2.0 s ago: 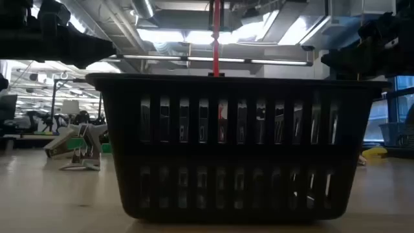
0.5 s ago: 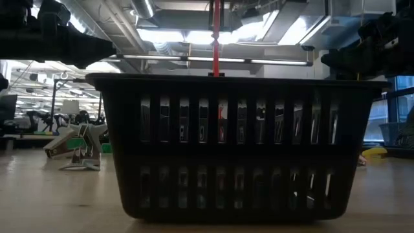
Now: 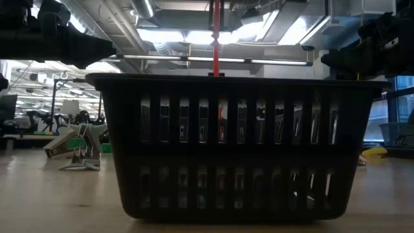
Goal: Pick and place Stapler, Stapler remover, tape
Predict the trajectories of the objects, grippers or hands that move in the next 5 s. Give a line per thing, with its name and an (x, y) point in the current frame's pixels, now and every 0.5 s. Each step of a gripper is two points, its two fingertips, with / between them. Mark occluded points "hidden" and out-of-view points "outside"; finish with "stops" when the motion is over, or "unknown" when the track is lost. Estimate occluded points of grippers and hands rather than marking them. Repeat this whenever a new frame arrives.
yellow stapler: (375, 153) (375, 153) (375, 153) (375, 153) (375, 153) (375, 153) (375, 153) (375, 153) (372, 151) (347, 112) (290, 18)
robot's left gripper: (117, 53)/(115, 48) (117, 53)/(115, 48) (117, 50)/(115, 45) (114, 36)/(113, 26) (115, 39)/(113, 29) (116, 44)/(114, 34) (116, 44)/(114, 34) (116, 46)/(115, 37) stops
robot's right gripper: (324, 50)/(322, 51) (324, 37)/(322, 39) (335, 1)/(333, 4) (315, 25)/(313, 28) (360, 88)/(362, 88) (377, 118)/(379, 118) (374, 128)/(383, 128) (376, 142)/(387, 142) (376, 147)/(383, 146) (356, 125)/(360, 125) outside/(283, 9)

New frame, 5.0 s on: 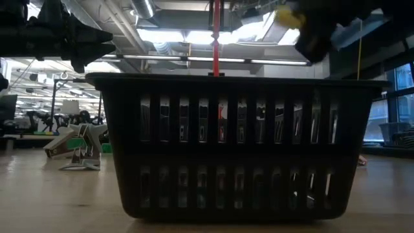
yellow stapler: (290, 18) (245, 58) (222, 76) (221, 132) (220, 188) stops
robot's left gripper: (116, 49)/(115, 39) (116, 52)/(116, 43) (116, 56)/(116, 47) (117, 56)/(115, 45) (114, 73)/(115, 65) (97, 96)/(103, 95) (82, 110)/(86, 112) (68, 118)/(75, 121) (70, 127)/(78, 130) (65, 144)/(71, 148) (68, 143)/(69, 144)
robot's right gripper: outside/(283, 9) (240, 37)/(235, 45) (229, 64)/(225, 72) (221, 39)/(209, 73) (244, 41)/(227, 78) (321, 73)/(316, 80) (328, 58)/(324, 68) (324, 59)/(321, 68) (324, 58)/(321, 68) (329, 57)/(324, 66) (331, 56)/(326, 66)

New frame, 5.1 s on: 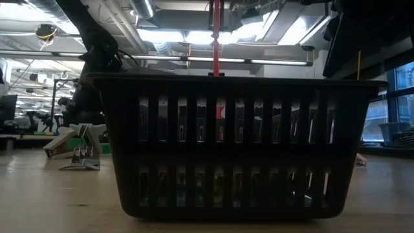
robot's left gripper: (69, 142)/(70, 143) (58, 138)/(60, 142) (75, 118)/(80, 119) (120, 87)/(124, 79) (120, 88)/(122, 79) (123, 87)/(125, 77) (131, 119)/(130, 112) (148, 129)/(151, 128) (142, 120)/(148, 118) (77, 82)/(81, 83) (72, 106)/(67, 108)
robot's right gripper: (331, 56)/(326, 66) (330, 56)/(326, 66) (331, 63)/(327, 72) (317, 58)/(314, 68) (317, 58)/(315, 68) (316, 57)/(313, 68) (303, 56)/(303, 66) (297, 58)/(298, 66) (299, 58)/(299, 67) (299, 56)/(299, 65) (299, 52)/(299, 62)

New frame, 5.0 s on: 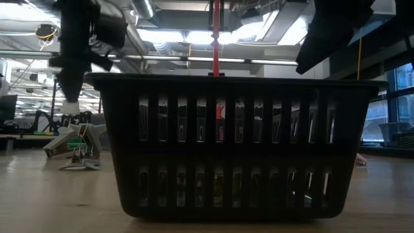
green tape dispenser: (78, 145) (78, 145) (78, 145) (78, 145) (78, 145) (78, 145) (84, 137) (114, 100) (141, 78) hidden hidden
robot's left gripper: (72, 106)/(67, 108) (65, 122)/(59, 123) (58, 121)/(56, 122) (72, 112)/(80, 112) (55, 129)/(66, 129) (51, 140)/(62, 140) (58, 143)/(60, 143) (75, 107)/(76, 107) (139, 97)/(140, 97) (135, 127)/(136, 127) (158, 140)/(159, 140)
robot's right gripper: (299, 52)/(299, 62) (303, 50)/(302, 61) (302, 50)/(301, 61) (289, 54)/(290, 62) (300, 50)/(298, 60) stops

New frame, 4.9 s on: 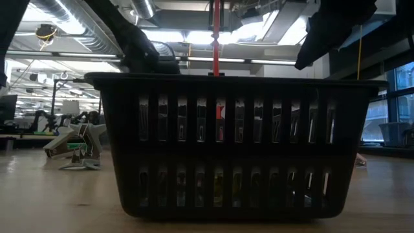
pink staple remover: (355, 159) (355, 159) (355, 159) (355, 159) (355, 159) (355, 159) (355, 159) (355, 159) (361, 159) hidden (314, 83)
robot's left gripper: (153, 141)/(154, 141) (155, 136)/(158, 135) (145, 107)/(151, 105) (125, 50)/(128, 40) (112, 60)/(110, 45) (119, 53)/(116, 37) (119, 53)/(116, 37) (119, 53)/(116, 37) (119, 53)/(116, 37) (120, 53)/(116, 37) (123, 55)/(122, 42)
robot's right gripper: (299, 48)/(297, 58) (300, 49)/(297, 59) (303, 49)/(300, 59) (333, 43)/(327, 56) (373, 76)/(387, 77) (354, 114)/(376, 115) (341, 142)/(363, 145) (347, 143)/(353, 144) (347, 140)/(347, 140) (348, 87)/(348, 87) (326, 67)/(326, 67)

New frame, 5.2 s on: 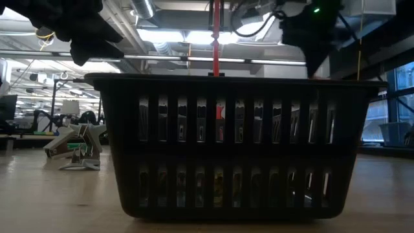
robot's left gripper: (123, 57)/(123, 44) (123, 62)/(123, 50) (123, 61)/(123, 50) (124, 62)/(124, 50) stops
robot's right gripper: (307, 70)/(307, 70) (294, 85)/(294, 85) (298, 124)/(298, 124) (302, 133)/(304, 133) (287, 103)/(290, 103) (305, 61)/(306, 63) (355, 42)/(356, 43) (412, 72)/(413, 73) outside outside outside

